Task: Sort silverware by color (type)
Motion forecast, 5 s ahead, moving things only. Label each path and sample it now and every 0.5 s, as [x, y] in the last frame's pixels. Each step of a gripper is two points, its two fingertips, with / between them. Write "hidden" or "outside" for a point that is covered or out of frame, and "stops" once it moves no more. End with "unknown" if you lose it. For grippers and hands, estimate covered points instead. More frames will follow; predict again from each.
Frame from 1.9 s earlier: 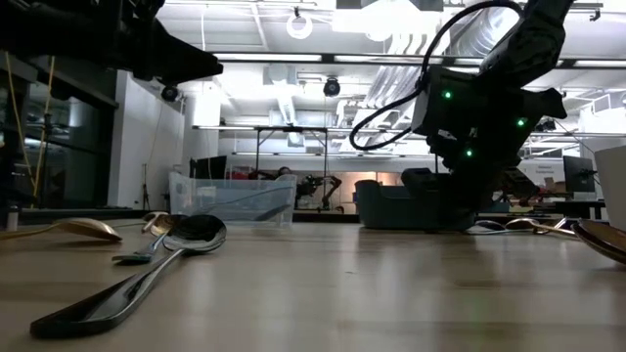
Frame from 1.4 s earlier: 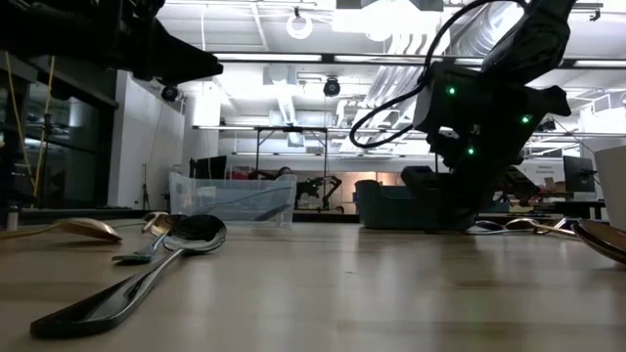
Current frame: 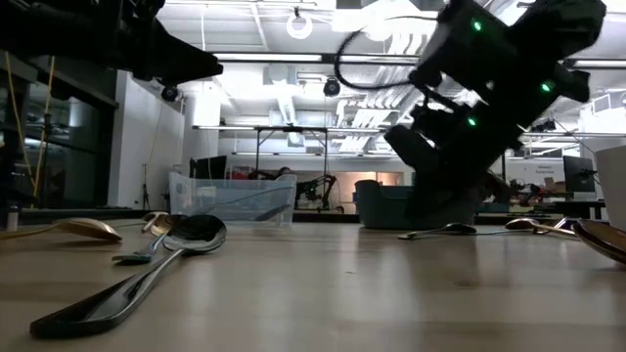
black metal spoon: [442, 231] [442, 231] [442, 231] [442, 231] [442, 231] [442, 231] [441, 231] [457, 232] [469, 233] [452, 223] [419, 208]
robot's right gripper: [403, 219]/[403, 219] [400, 179]/[400, 179] [450, 205]/[460, 204] [424, 196]/[452, 201] [428, 224]/[458, 228] [423, 225]/[452, 228] [435, 238]/[461, 240] [452, 241]/[454, 241] [451, 240]/[452, 240] [438, 230]/[439, 231] [421, 227]/[422, 227]

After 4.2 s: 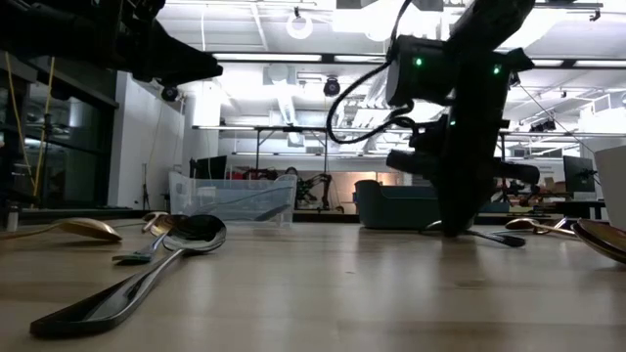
black metal spoon: [471, 233] [439, 217] [406, 202] [365, 177] [322, 107] [301, 69] [275, 60] [256, 51] [257, 58] [246, 76] [225, 82]
robot's left gripper: [222, 70]/[217, 64] [222, 70]/[218, 64] [222, 70]/[217, 64] [222, 70]/[217, 64] [224, 60]/[220, 53] [225, 57]/[218, 47] [253, 76]/[248, 65] [269, 75]/[261, 61] [282, 73]/[282, 72] [266, 97]/[266, 97] [224, 68]/[224, 68]
robot's right gripper: [451, 236]/[452, 236] [426, 227]/[426, 227] [409, 222]/[409, 222] [328, 165]/[328, 165] [317, 92]/[317, 93] [293, 45]/[294, 45] [255, 31]/[255, 31] [248, 33]/[248, 33] [247, 36]/[248, 37] [248, 53]/[254, 61] [250, 65]/[257, 72]

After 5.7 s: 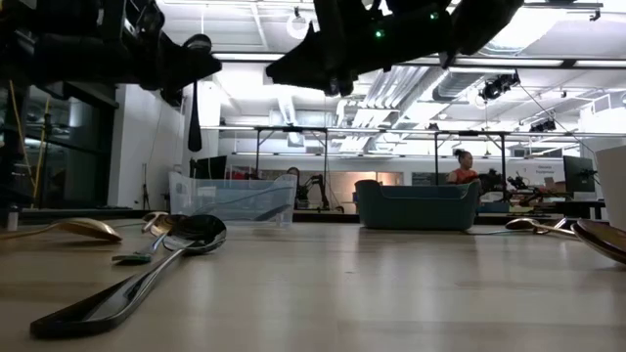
black metal spoon: [196, 90] [184, 89] [178, 88] [181, 83] [205, 83] [233, 123] [234, 162] [237, 187] [238, 197] stops
robot's left gripper: [221, 65]/[221, 65] [212, 65]/[212, 65] [204, 63]/[204, 63] [207, 57]/[207, 57] [219, 64]/[219, 64] [266, 123]/[266, 123] [256, 171]/[256, 171] [247, 184]/[246, 184] [257, 141]/[252, 146] [238, 103]/[225, 95] [222, 155]/[209, 139]
robot's right gripper: [269, 73]/[274, 79] [299, 99]/[305, 101] [364, 79]/[368, 86] [382, 55]/[381, 65] [382, 52]/[382, 62] [381, 59]/[381, 69] [381, 65]/[381, 74] [381, 65]/[381, 74] [381, 65]/[381, 74] [380, 62]/[381, 71] [381, 55]/[381, 65]

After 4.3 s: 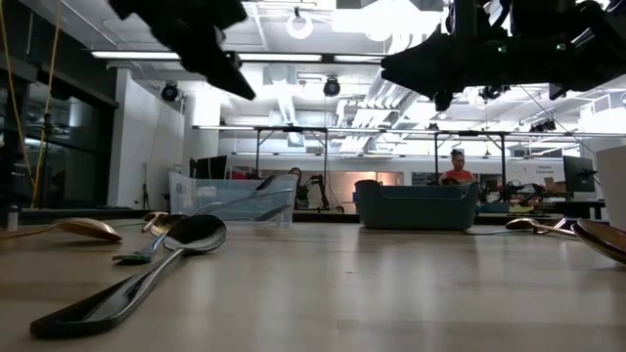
black metal spoon: [143, 277] [143, 277] [143, 277] [143, 277] [146, 275] [174, 243] [263, 80] [256, 37] [249, 53] [249, 66] [249, 66]
robot's left gripper: [252, 98]/[245, 91] [231, 129]/[217, 116] [209, 201]/[191, 192] [208, 222]/[190, 210] [211, 242]/[194, 231] [204, 203]/[202, 201] [241, 34]/[241, 34] [195, 47]/[195, 47] [194, 52]/[194, 52] [194, 66]/[194, 66] [193, 68]/[193, 68]
robot's right gripper: [380, 65]/[381, 73] [381, 56]/[381, 66] [381, 57]/[381, 67] [380, 62]/[380, 72] [380, 64]/[380, 73] [380, 64]/[380, 74] [380, 62]/[380, 72] [376, 50]/[376, 61] [340, 53]/[342, 63] [304, 63]/[311, 68] [310, 50]/[317, 52]

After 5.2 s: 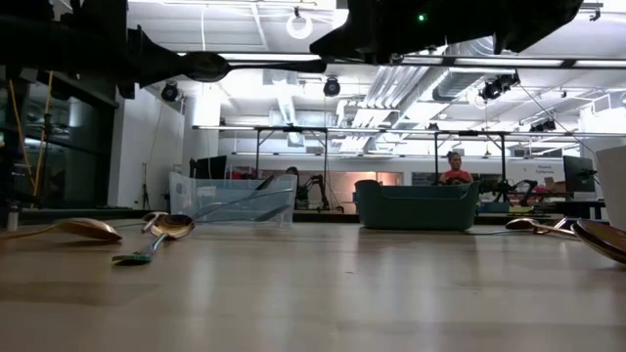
black metal spoon: [249, 66] [249, 60] [249, 61] [239, 96] [233, 141] [221, 164] [215, 175] [212, 204] stops
robot's left gripper: [194, 65]/[194, 65] [194, 60]/[194, 60] [195, 61]/[195, 61] [191, 81]/[191, 81] [185, 123]/[185, 123] [180, 139]/[180, 139] [184, 138]/[185, 137] [190, 132]/[195, 130] [198, 32]/[190, 15] [192, 30]/[185, 15] [192, 32]/[186, 19]
robot's right gripper: [312, 49]/[319, 52] [309, 58]/[316, 62] [305, 49]/[312, 54] [315, 34]/[323, 38] [319, 30]/[327, 35] [318, 36]/[326, 40] [318, 40]/[326, 45] stops

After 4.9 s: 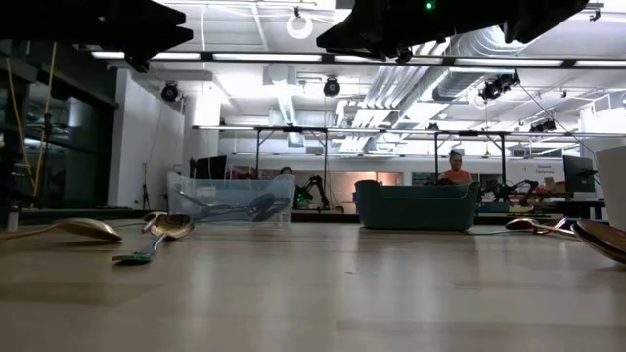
robot's left gripper: [192, 32]/[186, 19] [192, 33]/[186, 19] [192, 34]/[186, 21] [192, 35]/[186, 22] [192, 36]/[186, 23] [192, 37]/[186, 23] [192, 37]/[186, 24] [193, 38]/[186, 25] [193, 39]/[187, 26] [193, 36]/[187, 23] [192, 46]/[186, 31]
robot's right gripper: [318, 42]/[326, 46] [318, 42]/[326, 46] [318, 43]/[326, 46] [318, 42]/[326, 46] [318, 43]/[326, 46] [318, 43]/[326, 47] [318, 43]/[326, 47] [318, 43]/[326, 47] [318, 44]/[326, 48] [352, 110]/[364, 112] [458, 150]/[469, 147]

